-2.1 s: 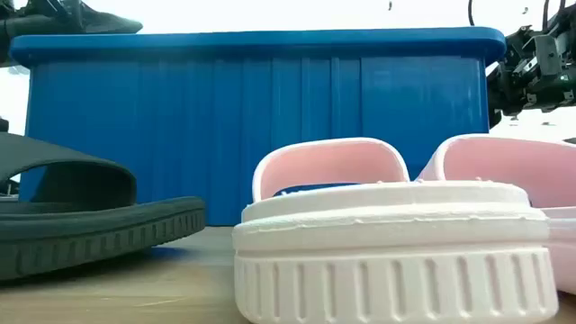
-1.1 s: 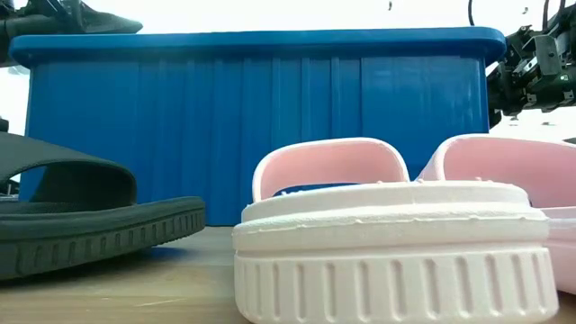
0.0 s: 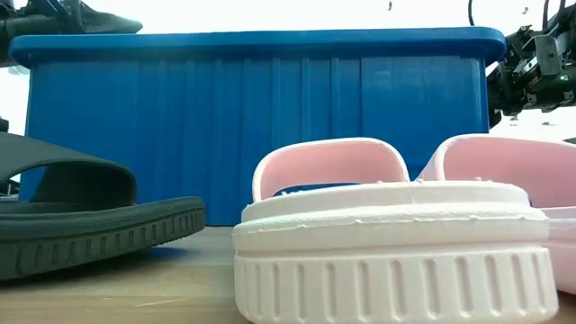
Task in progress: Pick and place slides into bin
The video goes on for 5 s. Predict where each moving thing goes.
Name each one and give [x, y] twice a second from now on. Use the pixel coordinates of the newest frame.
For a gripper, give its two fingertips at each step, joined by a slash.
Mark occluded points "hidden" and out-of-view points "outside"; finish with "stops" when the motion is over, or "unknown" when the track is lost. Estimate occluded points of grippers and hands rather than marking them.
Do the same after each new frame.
right gripper: [441, 97]/[441, 104] [441, 97]/[441, 104] [441, 97]/[441, 104] [441, 97]/[441, 104] [442, 97]/[442, 104] [446, 89]/[446, 96] [458, 50]/[459, 56] [459, 27]/[461, 32] outside outside [448, 36]/[464, 40]

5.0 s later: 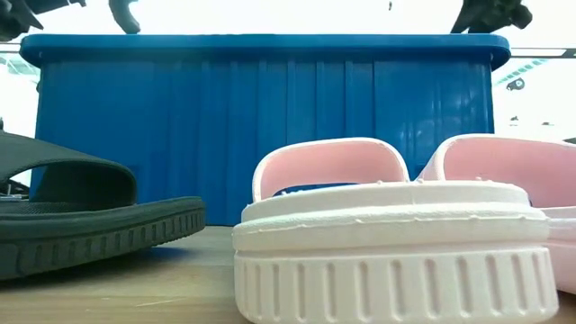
right gripper: [448, 36]/[464, 40] [484, 65]/[491, 68] [509, 99]/[515, 100] [523, 121]/[529, 121] [535, 110]/[541, 111] [540, 76]/[547, 76] [541, 38]/[548, 38] outside outside outside outside

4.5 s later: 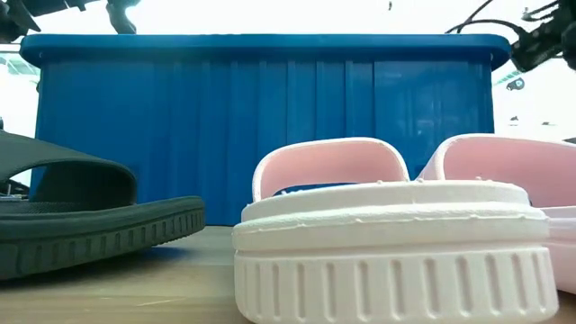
blue plastic bin: [265, 131] [259, 130] [253, 129] stops
black slide sandal: hidden hidden hidden hidden [560, 144] [559, 117] [554, 85] [547, 49] [510, 24] [445, 1] [409, 3]

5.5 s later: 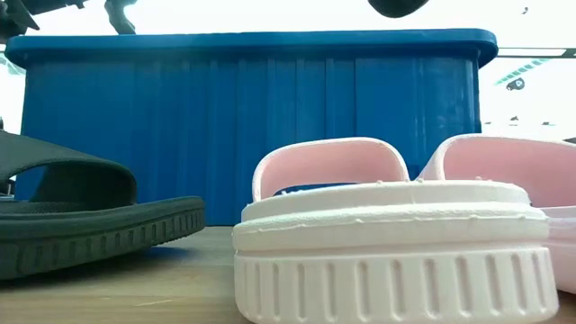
black slide sandal: [399, 4] [394, 5] [390, 12] [388, 22] [373, 56] hidden hidden hidden hidden hidden hidden
right gripper: outside outside outside outside [370, 54]/[383, 56] [367, 88]/[380, 90] [362, 93]/[382, 95] [357, 97]/[384, 99] [351, 101]/[383, 103] [339, 105]/[374, 107] [335, 107]/[371, 109]

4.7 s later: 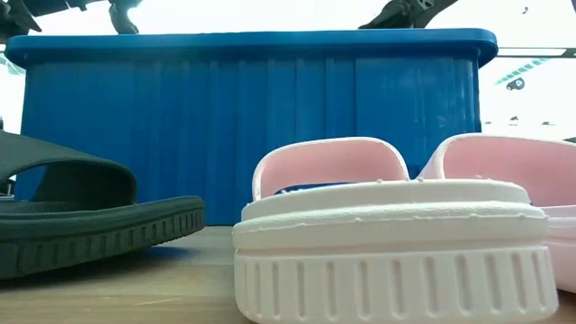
blue plastic bin: [252, 129] [252, 129] [256, 129] [261, 130] [264, 131] [265, 131] [265, 131] [267, 130] [269, 129] stops
right gripper: [335, 106]/[371, 108] [335, 108]/[371, 110] [340, 111]/[373, 112] [341, 112]/[372, 114] [338, 111]/[369, 114] [337, 108]/[367, 112] [337, 106]/[366, 110] [336, 97]/[364, 104] [334, 78]/[359, 88] [333, 56]/[354, 66] [333, 37]/[349, 47]

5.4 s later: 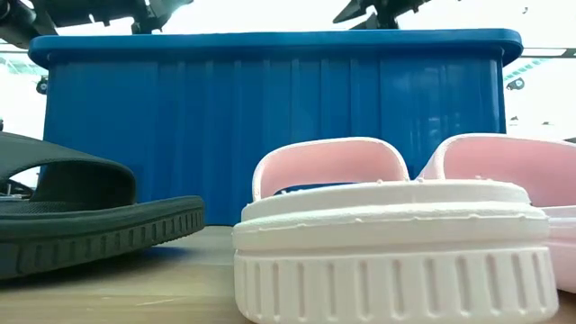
left gripper: [193, 0]/[189, 3] [195, 0]/[192, 5] [195, 2]/[193, 6] [195, 2]/[193, 6] [198, 5]/[194, 9] [200, 7]/[196, 12] stops
right gripper: [333, 22]/[346, 31] [348, 26]/[363, 31] [389, 34]/[409, 38] [436, 40]/[461, 43] [482, 65]/[500, 68] [494, 91]/[509, 94] [508, 130]/[523, 132] [497, 157]/[515, 159] [493, 181]/[514, 183] [472, 186]/[492, 188] [455, 189]/[475, 191]

